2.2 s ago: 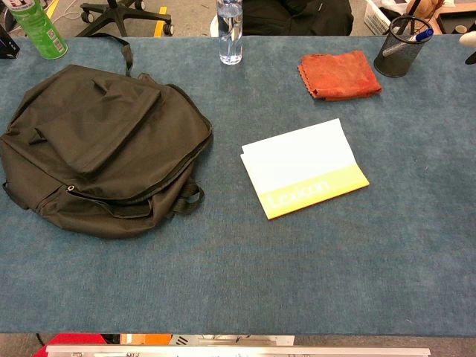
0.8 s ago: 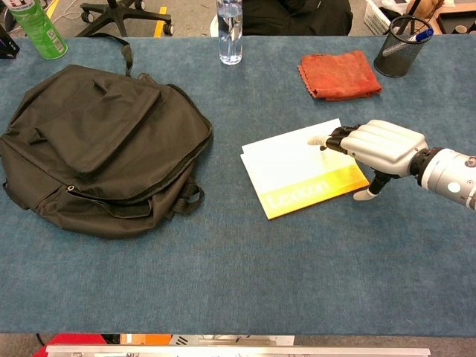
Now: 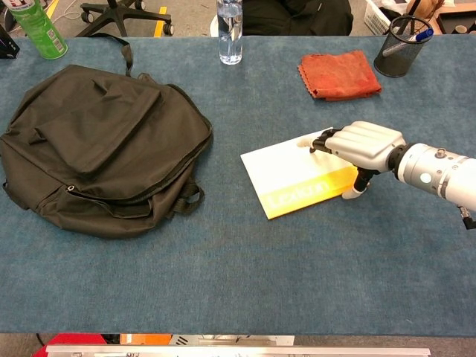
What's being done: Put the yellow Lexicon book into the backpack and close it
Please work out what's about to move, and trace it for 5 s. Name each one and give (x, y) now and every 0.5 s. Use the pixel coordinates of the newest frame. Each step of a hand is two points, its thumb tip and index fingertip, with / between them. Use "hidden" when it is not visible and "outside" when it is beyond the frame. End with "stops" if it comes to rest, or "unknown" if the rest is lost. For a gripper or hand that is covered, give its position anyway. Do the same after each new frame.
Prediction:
yellow and white Lexicon book: (302, 172) (302, 171) (301, 170) (294, 162) (284, 150) (290, 132) (311, 98) (363, 45) (383, 38) (390, 39) (396, 36)
left robot hand: outside outside outside outside outside outside outside (4, 139)/(39, 89) (74, 170)/(113, 131) (111, 192)/(154, 151) (127, 204)/(172, 157)
right robot hand: (344, 196)/(299, 144) (348, 196)/(301, 146) (345, 195)/(301, 145) (334, 180)/(298, 143) (321, 156)/(296, 141) (318, 130)/(309, 116) (338, 86)/(332, 65) (399, 28)/(401, 10) (420, 19)/(423, 0) (427, 19)/(430, 0) (434, 16)/(437, 0)

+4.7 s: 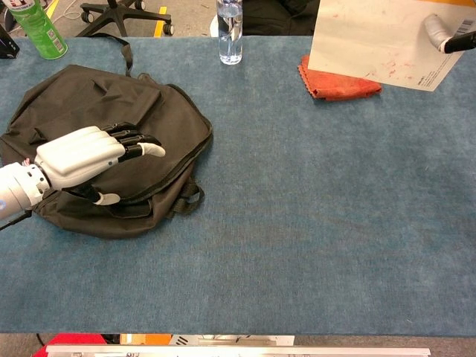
yellow and white Lexicon book: (393, 38) (399, 34) (402, 30) (402, 26) (385, 36) (336, 69) (284, 98) (260, 113) (213, 140) (170, 147) (158, 148)
black backpack: (106, 152) (106, 152) (106, 152) (105, 151) (104, 151) (106, 145) (116, 143) (136, 149) (140, 148) (139, 142) (138, 141)
left robot hand: (118, 199)/(163, 153) (133, 205)/(176, 158) (138, 193)/(170, 158) (147, 164)/(159, 141) (135, 121)/(134, 98) (109, 85)/(102, 60) (108, 75)/(96, 48) (126, 76)/(115, 47) (129, 70)/(119, 40) (123, 60)/(113, 29) (122, 58)/(111, 27)
right robot hand: (430, 18)/(433, 0) (438, 15)/(441, 0) (445, 11)/(447, 0) (448, 6)/(450, 0) (428, 14)/(428, 0) (372, 48)/(365, 25) (317, 74)/(305, 53) (296, 90)/(281, 70) (244, 115)/(226, 100) (199, 125)/(178, 112) (188, 129)/(167, 117)

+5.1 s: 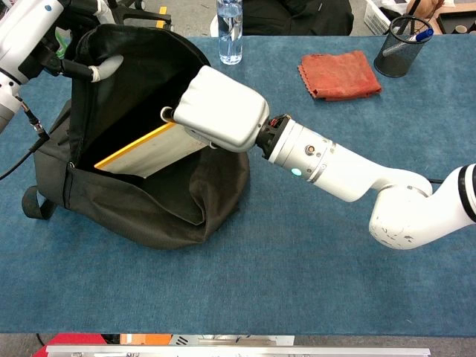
yellow and white Lexicon book: (155, 148) (153, 155) (149, 155) (148, 151) (157, 150) (162, 149) (151, 146) (167, 154) (181, 153) stops
left robot hand: (121, 58)/(111, 27) (120, 57)/(109, 25) (119, 58)/(109, 26) (117, 60)/(106, 28) (112, 57)/(101, 25) (110, 54)/(99, 23) (109, 53)/(97, 21) (108, 53)/(97, 21) (111, 56)/(100, 24) (111, 58)/(100, 26) (113, 63)/(104, 31)
right robot hand: (186, 129)/(164, 118) (179, 150)/(160, 140) (170, 151)/(150, 141) (176, 139)/(158, 128) (202, 146)/(158, 115) (206, 144)/(169, 115) (197, 146)/(161, 114) (208, 154)/(168, 117) (228, 148)/(167, 95) (233, 149)/(173, 94) (238, 149)/(179, 94)

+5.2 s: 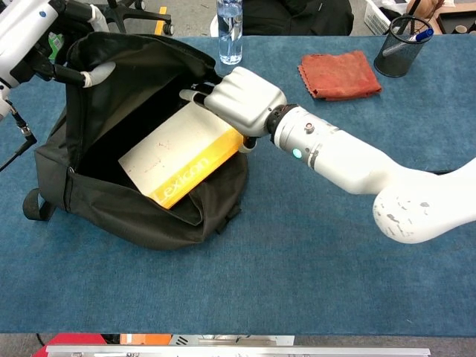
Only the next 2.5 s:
black backpack: (138, 142) (141, 155) (143, 161) (144, 165) stops
left robot hand: (114, 65)/(105, 33) (115, 93)/(126, 60) (116, 133)/(143, 80) (115, 172)/(155, 97) (76, 137)/(98, 59) outside
right robot hand: (240, 149)/(181, 94) (299, 116)/(241, 43) (353, 94)/(309, 16) (403, 79)/(373, 0) (439, 82)/(409, 2) outside

